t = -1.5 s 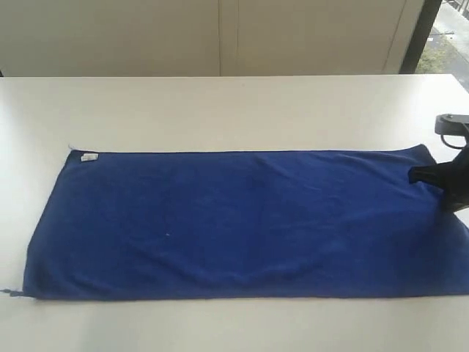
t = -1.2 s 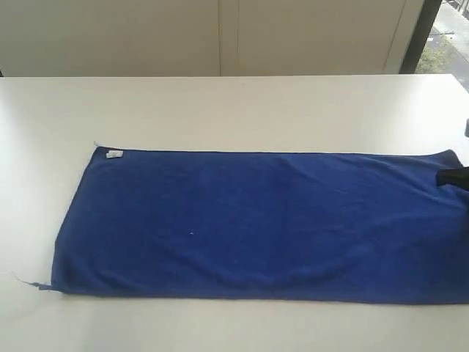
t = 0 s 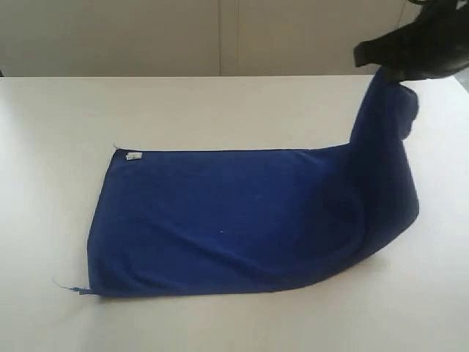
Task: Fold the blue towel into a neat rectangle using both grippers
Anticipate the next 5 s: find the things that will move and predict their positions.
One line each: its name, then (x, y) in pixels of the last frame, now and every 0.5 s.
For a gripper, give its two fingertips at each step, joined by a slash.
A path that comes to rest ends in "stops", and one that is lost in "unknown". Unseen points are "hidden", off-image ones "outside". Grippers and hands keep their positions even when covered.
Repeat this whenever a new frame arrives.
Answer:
blue towel: (260, 210) (233, 216) (206, 223) (195, 226) (195, 226) (195, 226) (210, 219) (236, 223) (253, 229) (251, 227) (245, 213)
robot's right gripper: (383, 75)/(385, 75) (262, 55)/(264, 55) (139, 134)/(140, 133) (100, 208)/(113, 198) (156, 146)/(168, 139) (238, 159)/(238, 158) (273, 166)/(273, 166) (328, 201)/(328, 201) (307, 182)/(307, 182) (239, 197)/(239, 197) (231, 193)/(231, 193)

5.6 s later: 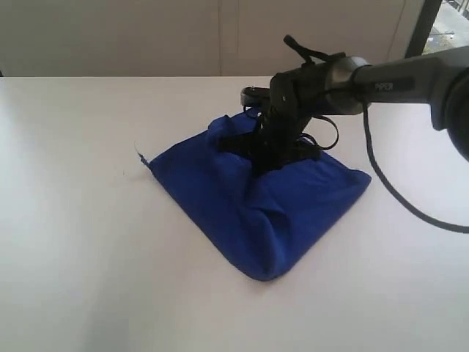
blue towel: (257, 187) (257, 187) (252, 196) (237, 203) (237, 203) (237, 203) (237, 203) (250, 200) (262, 198) (268, 197) (269, 198)
robot's right gripper: (254, 170)/(254, 170) (314, 192)/(314, 192) (306, 223)/(306, 223) (270, 236)/(270, 236) (306, 218)/(306, 218) (300, 188)/(300, 188) (277, 169)/(277, 169) (276, 180)/(277, 180) (302, 178)/(303, 178) (310, 185)/(311, 185) (310, 181)/(310, 181)

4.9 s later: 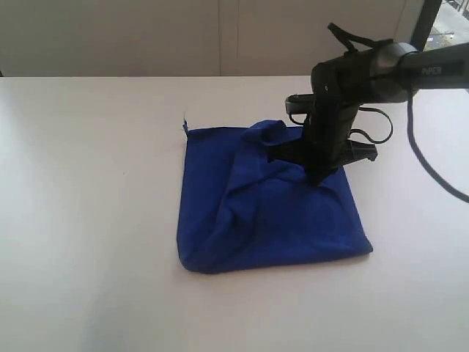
robot's left gripper: outside outside outside outside outside outside outside (53, 178)/(56, 178) (180, 141)/(183, 141) (207, 123)/(209, 124) (258, 138)/(260, 139)
robot's right gripper: (311, 184)/(311, 184) (308, 136)/(308, 136) (368, 127)/(368, 127) (377, 143)/(377, 143) (377, 142)/(377, 142) (377, 143)/(377, 143) (376, 134)/(376, 134) (367, 150)/(367, 150) (364, 153)/(364, 153) (364, 153)/(364, 153) (391, 147)/(391, 147)

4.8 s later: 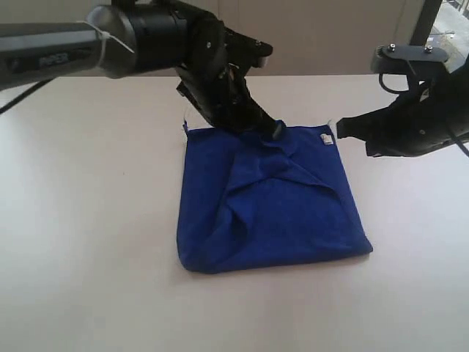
robot's left gripper: (242, 131)/(244, 132) (288, 147)/(290, 148) (286, 150)/(306, 156) (286, 157)/(299, 163) (287, 155)/(289, 156) (285, 152)/(287, 153) (282, 162)/(297, 168) (286, 161)/(294, 164) (287, 167)/(289, 168) (283, 150)/(285, 151) (287, 158)/(291, 159)
robot's right gripper: (369, 150)/(369, 150) (406, 145)/(406, 145) (406, 145)/(406, 145) (406, 144)/(406, 144) (406, 144)/(406, 144) (406, 144)/(406, 144) (406, 143)/(406, 143) (406, 143)/(406, 143) (406, 143)/(406, 143) (406, 150)/(406, 150) (406, 149)/(406, 149)

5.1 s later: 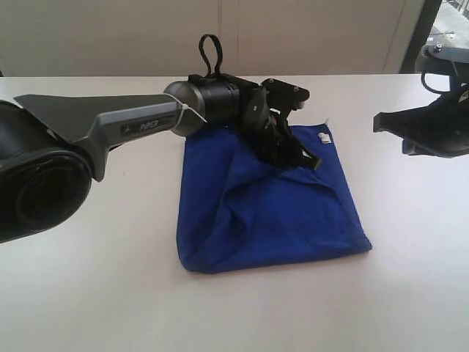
robot's left gripper: (286, 159)/(294, 162) (284, 160)/(302, 165) (292, 166)/(294, 166) (278, 150)/(280, 151) (231, 127)/(233, 129) (205, 127)/(207, 128) (209, 126)/(211, 128) (210, 127)/(212, 128) (214, 128)/(216, 129) (215, 129)/(217, 130) (218, 129)/(221, 130)
robot's right gripper: (406, 149)/(406, 149) (406, 147)/(406, 147) (405, 147)/(406, 147) (405, 150)/(406, 150) (401, 149)/(401, 149) (326, 136)/(327, 136) (305, 133)/(305, 133) (275, 146)/(275, 146) (260, 161)/(260, 161) (298, 147)/(298, 147) (271, 161)/(271, 161)

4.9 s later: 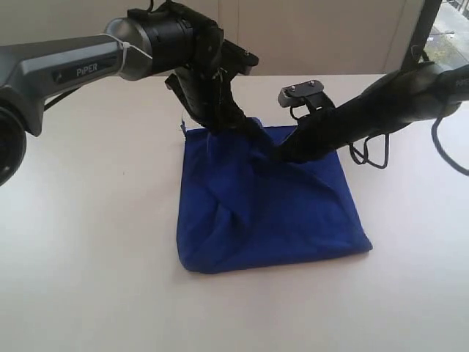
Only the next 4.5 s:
blue towel: (267, 197) (267, 197) (267, 197) (267, 197) (267, 197) (267, 197) (267, 195) (267, 190) (268, 181) (280, 175)
robot's left gripper: (218, 129)/(221, 130) (218, 129)/(221, 130) (218, 130)/(220, 131) (218, 130)/(220, 131) (218, 130)/(220, 131) (218, 130)/(220, 131) (216, 132)/(218, 133) (204, 111)/(206, 112) (200, 90)/(203, 92) (241, 62)/(243, 63)
robot's right gripper: (278, 158)/(278, 158) (264, 152)/(264, 152) (298, 168)/(298, 168) (283, 151)/(296, 154) (271, 159)/(287, 164) (277, 159)/(284, 161) (296, 142)/(297, 142) (310, 115)/(311, 115) (334, 88)/(335, 88) (375, 107)/(376, 106)

